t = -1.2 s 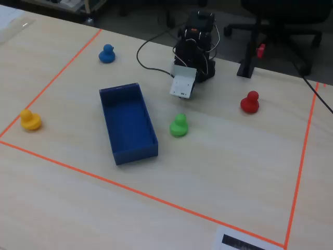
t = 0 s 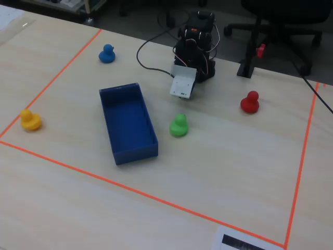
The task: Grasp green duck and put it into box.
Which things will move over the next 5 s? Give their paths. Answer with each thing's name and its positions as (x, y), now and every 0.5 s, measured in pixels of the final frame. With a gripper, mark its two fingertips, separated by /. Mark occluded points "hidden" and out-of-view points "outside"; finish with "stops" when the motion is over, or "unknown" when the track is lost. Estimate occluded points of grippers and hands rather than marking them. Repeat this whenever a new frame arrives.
gripper: (182, 99)/(183, 99) (182, 99)/(183, 99) (182, 99)/(183, 99) (182, 99)/(183, 99) (182, 99)/(184, 99) (182, 99)/(182, 99) (181, 92)/(185, 93) (179, 104)/(198, 106) (173, 121)/(194, 124) (169, 126)/(190, 129) (169, 127)/(190, 131)

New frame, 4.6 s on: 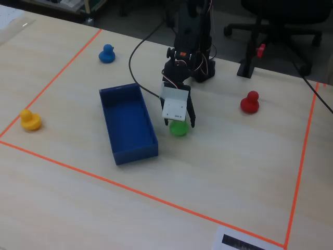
green duck: (179, 126) (174, 124) (170, 121) (164, 111) (129, 105) (125, 116) (126, 114) (126, 110) (126, 121) (125, 130) (125, 130)
gripper: (168, 127)/(189, 131) (170, 127)/(190, 130) (170, 131)/(187, 134) (161, 122)/(166, 123) (129, 109)/(133, 111) (121, 124)/(124, 126) (126, 128)/(130, 130) (120, 118)/(133, 125) (121, 112)/(139, 122) (130, 93)/(143, 100) (175, 93)/(175, 93)

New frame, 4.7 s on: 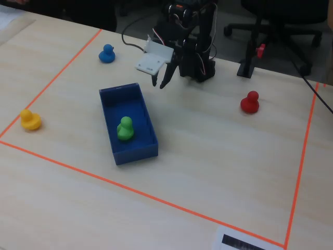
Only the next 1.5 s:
gripper: (156, 88)/(158, 89) (178, 98)/(178, 98) (181, 99)/(181, 99) (181, 100)/(184, 100)

